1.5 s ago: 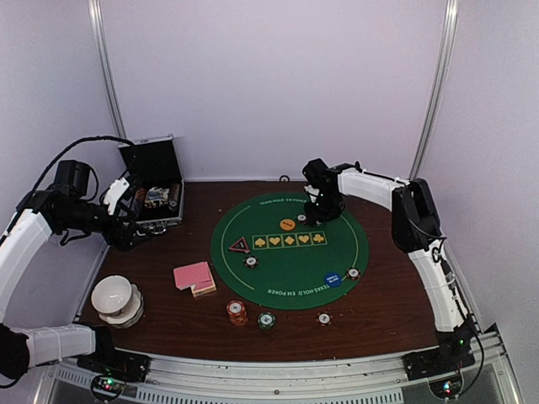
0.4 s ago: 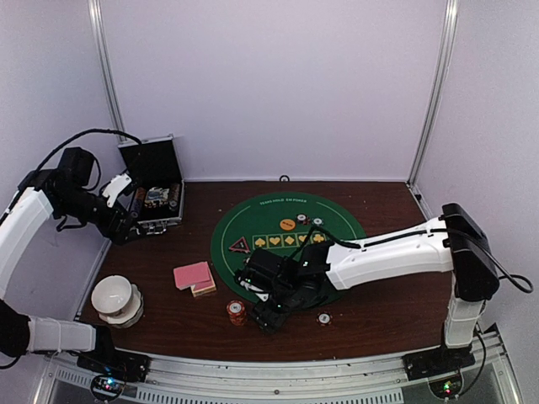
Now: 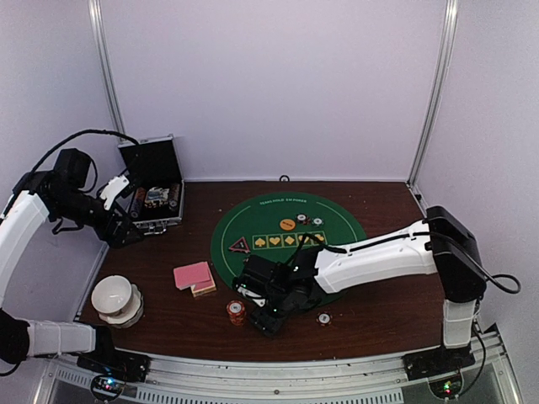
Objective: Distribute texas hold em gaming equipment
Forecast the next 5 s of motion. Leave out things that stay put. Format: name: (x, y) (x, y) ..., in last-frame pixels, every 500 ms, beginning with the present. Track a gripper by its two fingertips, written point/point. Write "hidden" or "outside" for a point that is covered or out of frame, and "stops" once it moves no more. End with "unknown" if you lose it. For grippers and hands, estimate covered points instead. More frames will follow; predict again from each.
robot's right gripper: (257, 328)/(273, 308) (259, 329)/(271, 314) (260, 327)/(269, 316) (259, 304)/(269, 293) (262, 273)/(272, 265) (255, 278)/(265, 270) (253, 282)/(269, 268) (258, 324)/(274, 303) (260, 331)/(273, 313) (262, 328)/(270, 317) (264, 319)/(272, 308)

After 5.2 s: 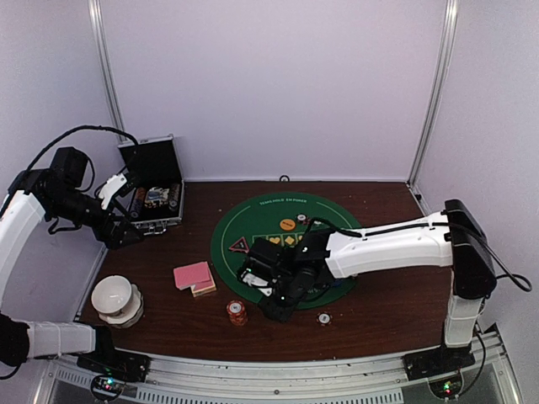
robot's right gripper: (269, 315)/(278, 303) (306, 298)/(316, 289) (315, 295)/(326, 287) (314, 295)/(331, 283) (252, 290)/(272, 271) (228, 314)/(246, 291) (228, 316)/(243, 297) (231, 317)/(242, 302) (231, 317)/(241, 303) (230, 312)/(240, 298) (227, 310)/(242, 288)

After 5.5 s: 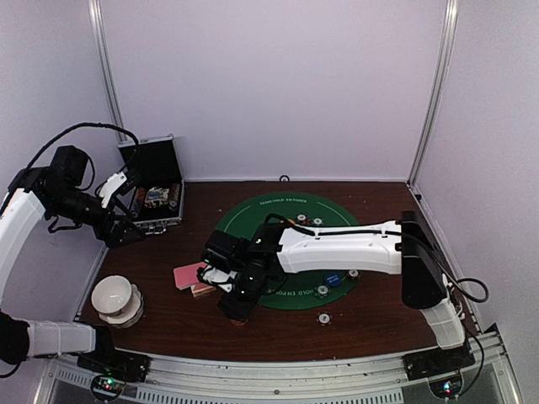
robot's right gripper: (230, 317)/(242, 300) (231, 314)/(239, 302) (233, 309)/(241, 297) (259, 252)/(269, 243) (297, 225)/(308, 220) (299, 228)/(309, 224) (296, 228)/(311, 223) (278, 218)/(297, 209) (234, 309)/(253, 283) (228, 317)/(243, 293) (231, 316)/(242, 298)

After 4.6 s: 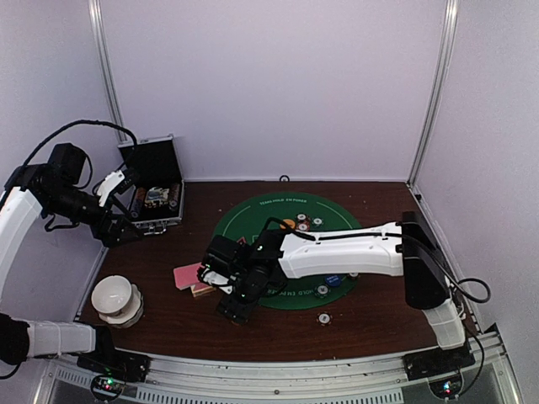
robot's right gripper: (229, 317)/(243, 294) (231, 316)/(242, 299) (234, 316)/(242, 303) (233, 308)/(241, 295) (265, 283)/(275, 274) (259, 291)/(269, 282) (257, 291)/(272, 278) (246, 290)/(263, 273) (231, 322)/(246, 301) (231, 322)/(242, 305) (233, 322)/(242, 308)

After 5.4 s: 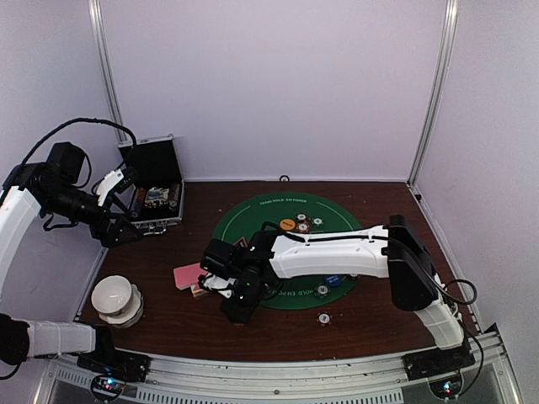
robot's left gripper: (131, 215)/(142, 236) (131, 215)/(142, 237) (136, 224)/(146, 244) (141, 232)/(151, 253) (145, 238)/(154, 260) (147, 240)/(155, 262) (148, 240)/(156, 262) (153, 246)/(161, 270) (171, 256)/(177, 281) (180, 258)/(184, 284) (182, 259)/(184, 286)
robot's right gripper: (233, 320)/(241, 308) (242, 306)/(250, 295) (294, 292)/(304, 284) (295, 290)/(305, 282) (326, 262)/(338, 256) (343, 260)/(355, 256) (344, 259)/(355, 256) (343, 259)/(364, 253) (330, 224)/(361, 220) (312, 232)/(345, 229) (309, 233)/(341, 231)

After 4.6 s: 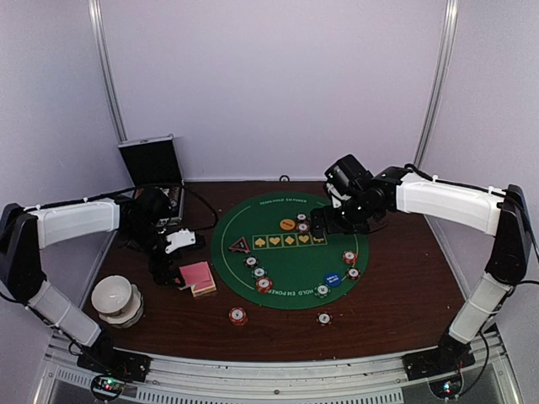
red-backed card deck: (192, 275) (192, 275) (192, 275) (192, 275) (192, 275) (192, 275) (193, 274) (192, 268) (199, 254) (203, 248) (206, 240)
robot's left gripper: (180, 258)/(184, 285) (182, 260)/(184, 287) (182, 266)/(185, 292) (184, 268)/(186, 294) (184, 270)/(186, 296) (185, 269)/(187, 290) (185, 270)/(187, 288) (183, 265)/(185, 284) (191, 252)/(193, 271) (194, 249)/(196, 269) (196, 240)/(199, 259)
robot's right gripper: (312, 232)/(344, 229) (309, 233)/(341, 231) (308, 234)/(340, 231) (307, 234)/(340, 232) (305, 235)/(337, 233) (302, 238)/(332, 236) (290, 240)/(318, 241) (276, 247)/(304, 249) (251, 237)/(279, 246) (232, 237)/(253, 251) (221, 239)/(238, 255)

